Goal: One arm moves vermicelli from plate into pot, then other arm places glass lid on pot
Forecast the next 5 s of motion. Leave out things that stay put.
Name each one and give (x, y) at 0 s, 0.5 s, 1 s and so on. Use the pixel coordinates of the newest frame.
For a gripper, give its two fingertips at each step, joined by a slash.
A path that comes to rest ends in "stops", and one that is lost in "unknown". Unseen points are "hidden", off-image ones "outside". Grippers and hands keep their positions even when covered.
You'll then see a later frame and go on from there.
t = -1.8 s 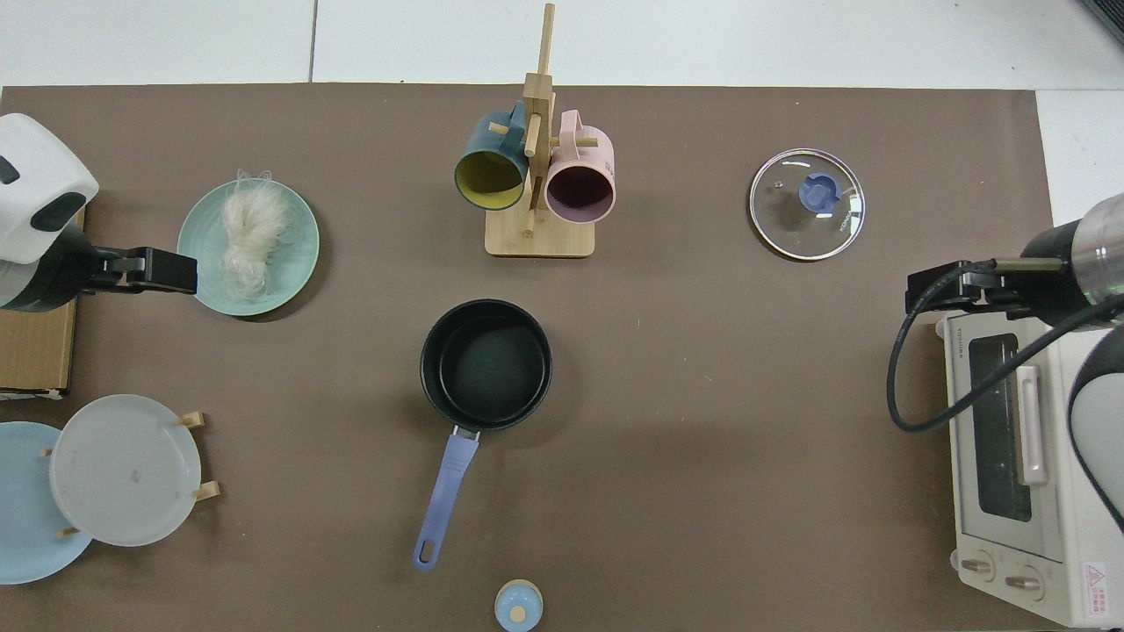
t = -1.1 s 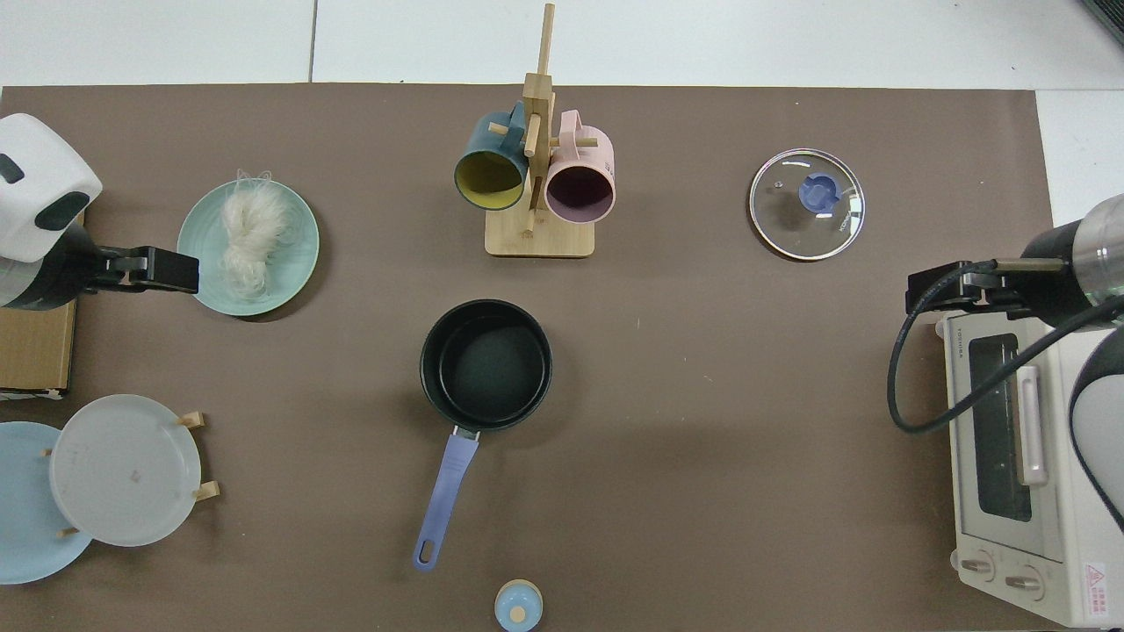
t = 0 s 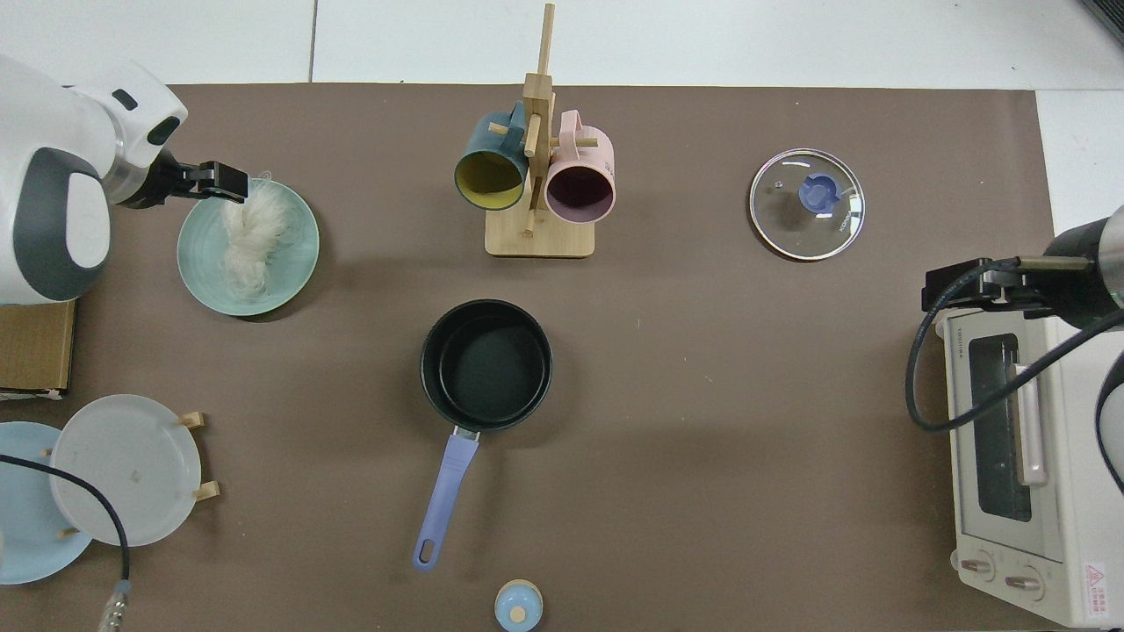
white vermicelli bundle: (251, 237) (251, 237) (251, 237) (241, 232) (245, 233) (362, 279) hidden (483, 363) stops
glass lid with blue knob: (806, 204) (806, 204) (806, 204) (806, 204) (806, 204) (806, 204) (806, 204) (806, 204) (810, 201) (813, 197) (685, 277)
left gripper: (248, 174)/(244, 202) (292, 200)/(290, 223) (288, 216)/(286, 239) (277, 211)/(277, 235) (283, 210)/(283, 236) (408, 244)/(408, 272) (512, 306)/(509, 331) (535, 343)/(532, 366) (481, 309)/(478, 333) (430, 280)/(429, 304) (328, 268)/(327, 295)
right gripper: (926, 274)/(924, 309) (924, 217)/(924, 253) (846, 133)/(848, 165) (815, 146)/(817, 175) (788, 156)/(790, 183) (786, 162)/(788, 187) (785, 168)/(787, 192) (784, 170)/(785, 193) (790, 173)/(792, 193) (796, 172)/(798, 191) (641, 252)/(642, 275)

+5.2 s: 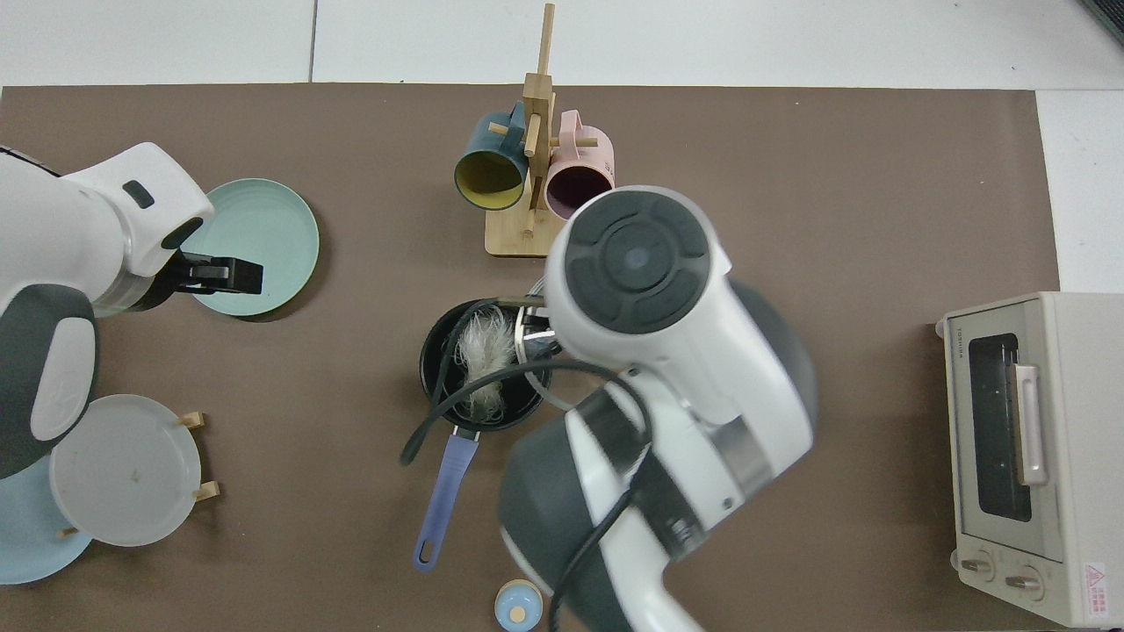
glass lid with blue knob: (587, 341) hidden (496, 350) (493, 352) (491, 359) stops
left gripper: (263, 265)/(262, 293) (204, 266)/(203, 295) (138, 269)/(138, 298) (150, 270)/(150, 298) (159, 269)/(159, 299) stops
right gripper: (522, 314)/(522, 341) (464, 333)/(465, 358) (460, 345)/(462, 367) (460, 346)/(462, 369) (458, 350)/(460, 373) stops

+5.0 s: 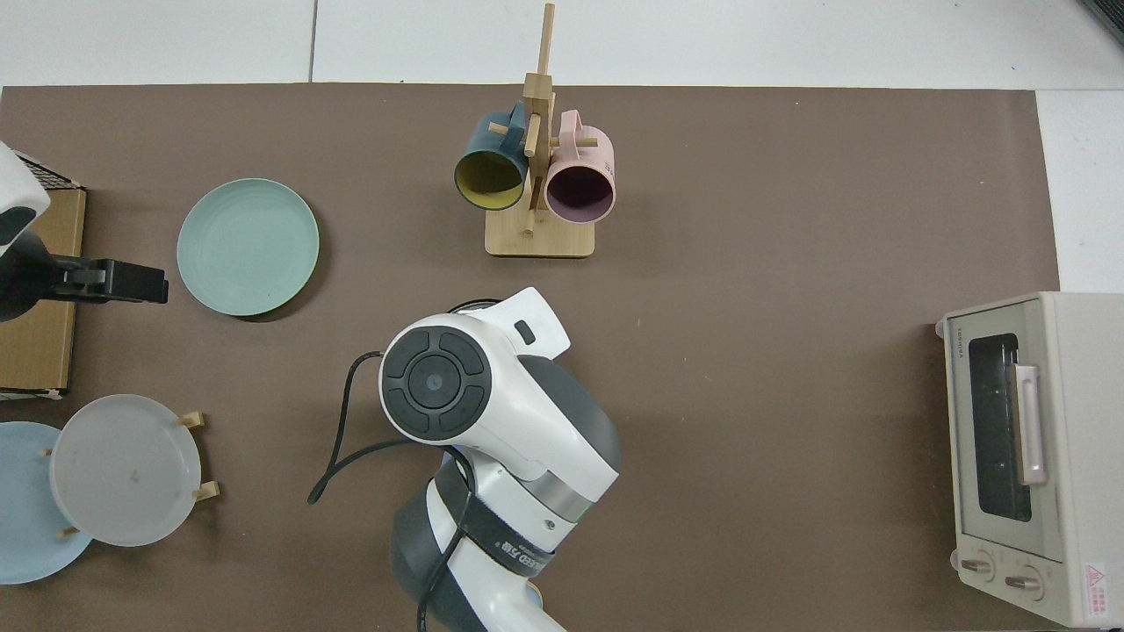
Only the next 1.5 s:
right gripper: (458, 349)/(460, 381) (533, 321)/(534, 354) (680, 286)/(680, 320) (790, 285)/(790, 320)

